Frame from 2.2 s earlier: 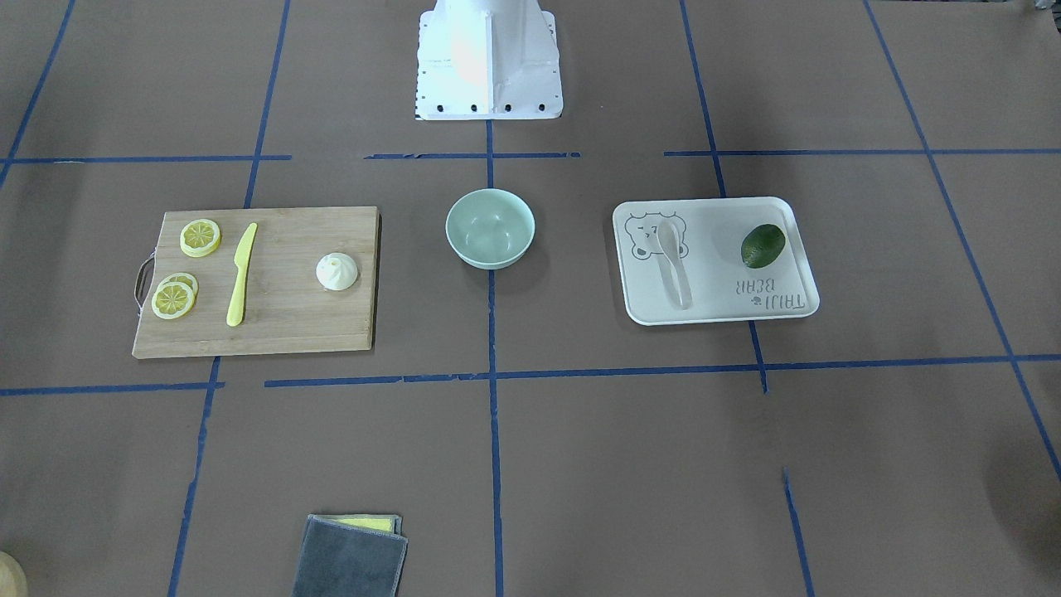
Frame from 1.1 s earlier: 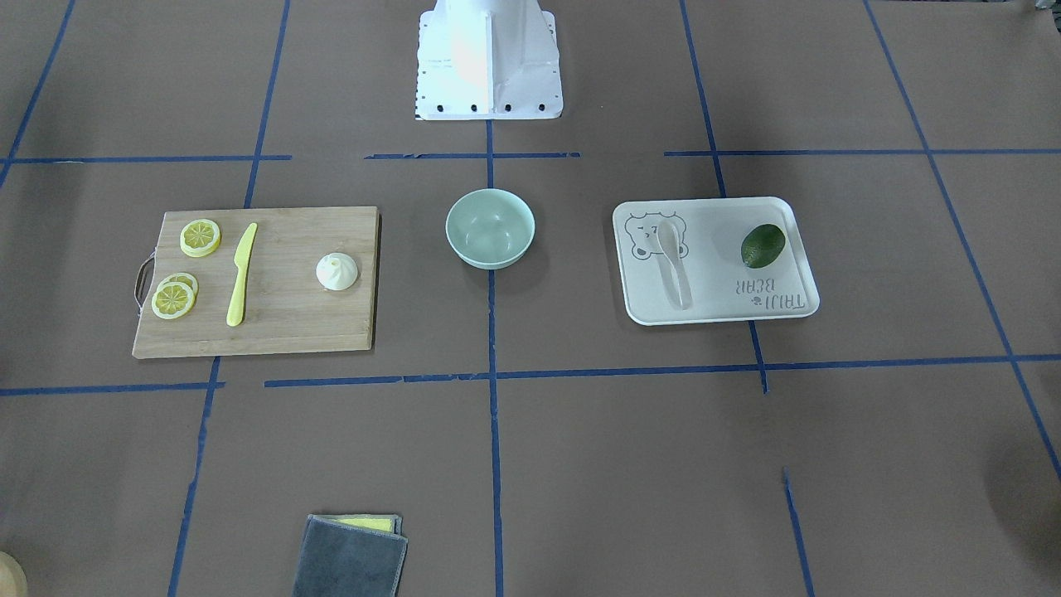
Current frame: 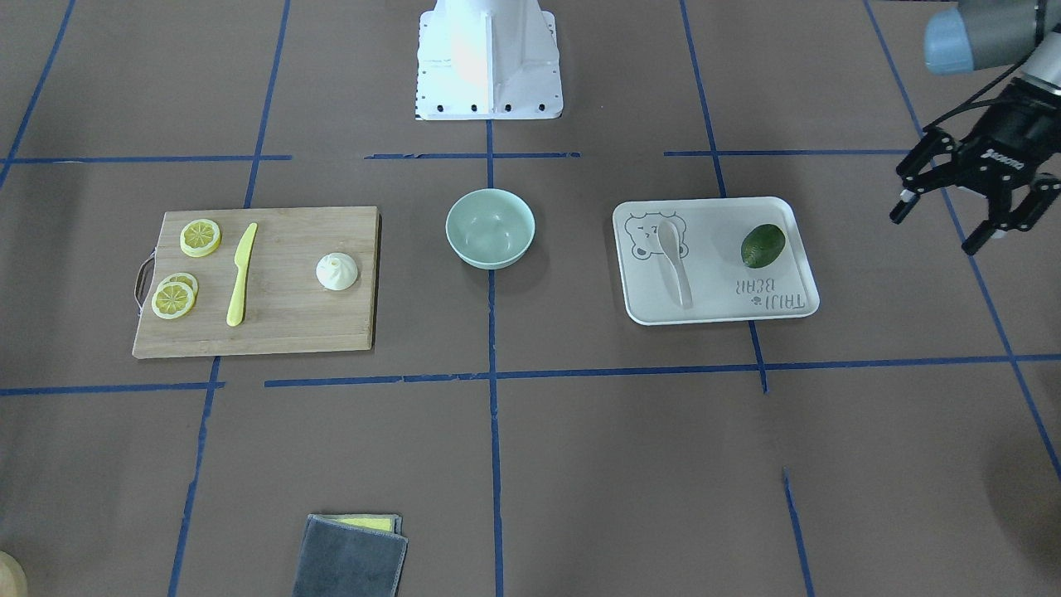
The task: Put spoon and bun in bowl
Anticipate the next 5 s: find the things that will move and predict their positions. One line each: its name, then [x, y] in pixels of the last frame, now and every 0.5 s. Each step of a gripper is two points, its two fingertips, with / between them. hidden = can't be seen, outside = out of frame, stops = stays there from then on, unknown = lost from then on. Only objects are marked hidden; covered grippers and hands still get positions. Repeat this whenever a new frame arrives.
white spoon: [673, 260] [673, 260] [673, 260] [673, 260] [673, 260] [659, 255] [643, 249] [627, 243] [585, 243] [540, 243] [502, 244]
robot's left gripper: [974, 251]/[904, 222] [808, 263]/[746, 250] [723, 260]/[667, 262] [705, 272]/[662, 276] [699, 275]/[662, 278] [687, 276]/[668, 277] [680, 272]/[670, 273] [634, 256]/[625, 258] [542, 245]/[534, 250] [520, 240]/[509, 246] [550, 221]/[497, 236]

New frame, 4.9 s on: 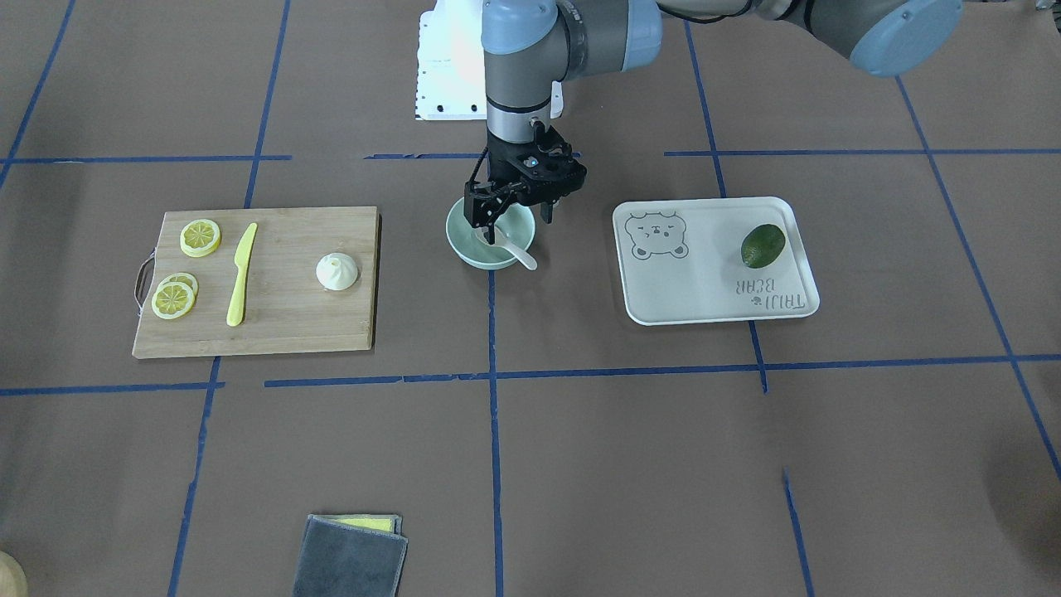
white bun: [337, 270] [337, 270] [337, 270] [337, 270] [337, 270] [336, 271] [336, 271] [335, 272] [361, 268] [400, 257] [436, 240]
robot's left gripper: [544, 224]/[494, 242] [622, 220]/[558, 218] [865, 267]/[786, 245] outside outside outside stops
robot's right gripper: outside outside outside [43, 247]/outside [205, 228]/[132, 250] [301, 230]/[236, 244] [356, 243]/[300, 254] [349, 253]/[311, 260] [345, 257]/[340, 258] [434, 231]/[429, 232] [478, 206]/[464, 208]

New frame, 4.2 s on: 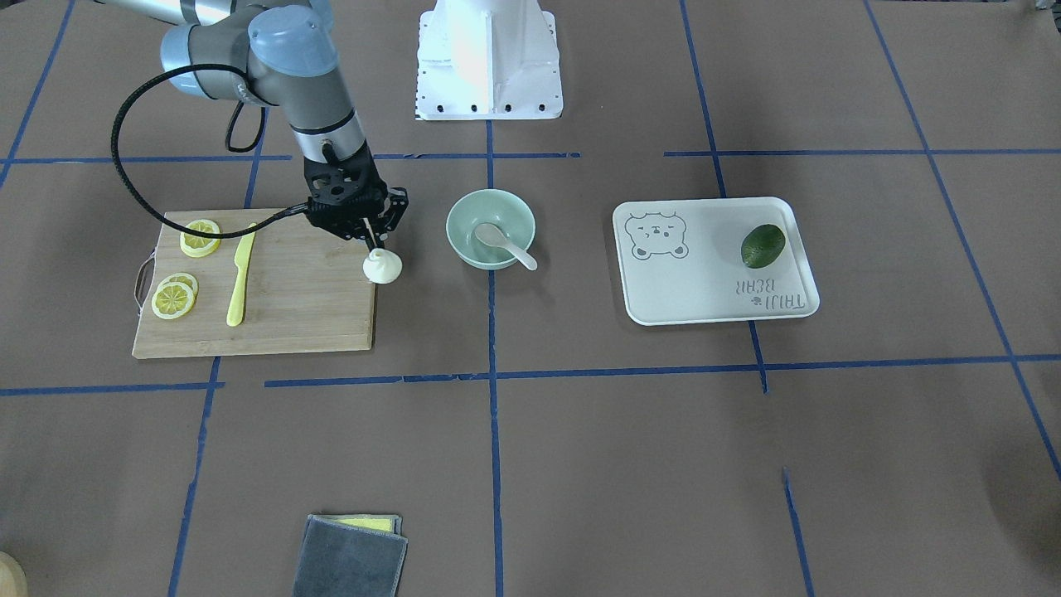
white bun: [381, 265] [417, 249] [453, 233] [478, 221] stops
robot's right gripper: [383, 250]/[378, 251] [462, 215]/[459, 215] [489, 201]/[455, 206] [468, 203]/[406, 216] [289, 269]/[215, 295] outside outside outside outside outside outside

